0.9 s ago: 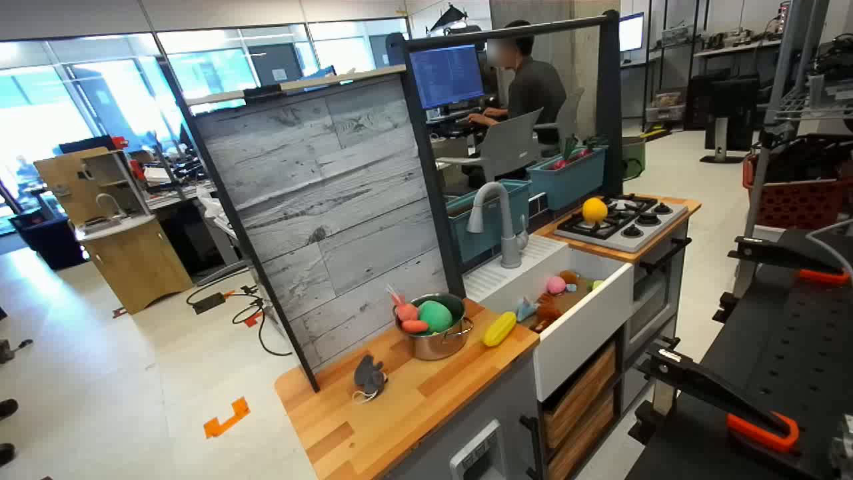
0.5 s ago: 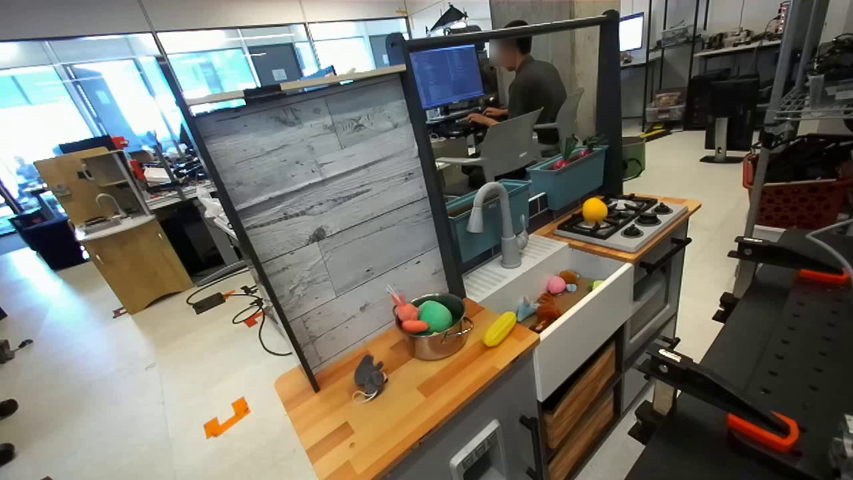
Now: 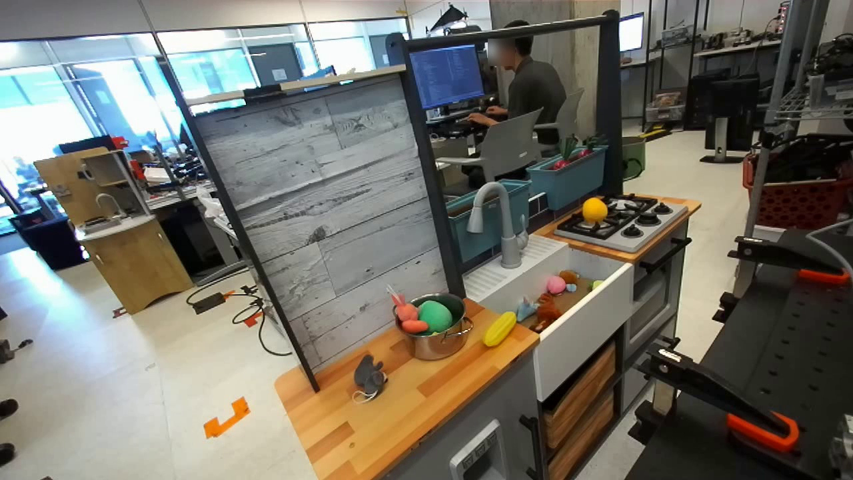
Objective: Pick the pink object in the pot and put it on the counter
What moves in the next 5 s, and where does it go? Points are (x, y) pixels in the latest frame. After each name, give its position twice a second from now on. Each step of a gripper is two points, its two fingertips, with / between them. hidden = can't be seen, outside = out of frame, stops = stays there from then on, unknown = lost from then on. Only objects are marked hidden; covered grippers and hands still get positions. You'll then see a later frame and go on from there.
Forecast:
pink plush toy: (409, 315) (409, 315) (409, 315) (409, 315) (409, 315) (409, 315) (410, 315) (410, 316) (412, 315) (419, 312) (426, 310)
green ball: (435, 317) (435, 317) (435, 317) (435, 317) (435, 317) (435, 317) (435, 317) (435, 317) (437, 317) (444, 314) (452, 311)
gripper: outside outside (531, 154)/(458, 157) (487, 265)/(420, 273) (476, 294)/(416, 301) (465, 308)/(411, 313) (461, 320)/(410, 325) (436, 311)/(387, 313) (449, 316)/(403, 321) (451, 301)/(413, 307) (434, 298)/(420, 300)

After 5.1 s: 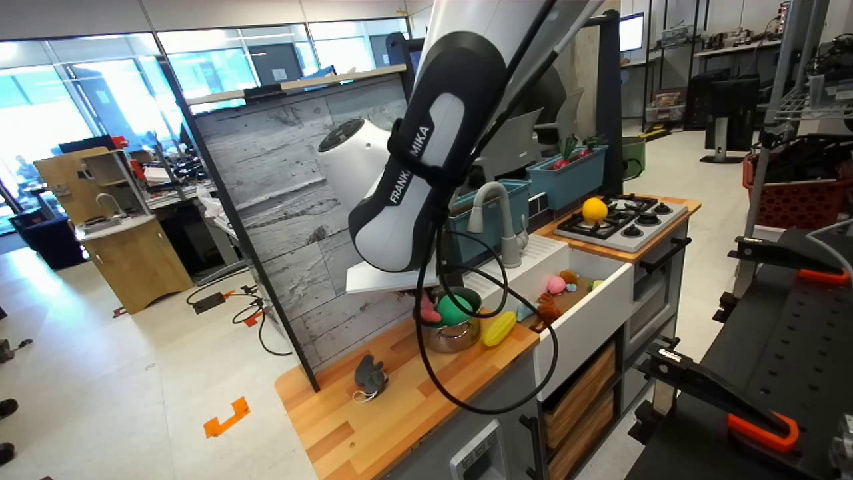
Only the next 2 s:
pink plush toy: (426, 309) (414, 304) (401, 326) (389, 360) (377, 395)
gripper: (432, 298)/(421, 299) (419, 293)/(414, 294) (392, 278)/(386, 279) (385, 310)/(368, 313) (390, 307)/(366, 311)

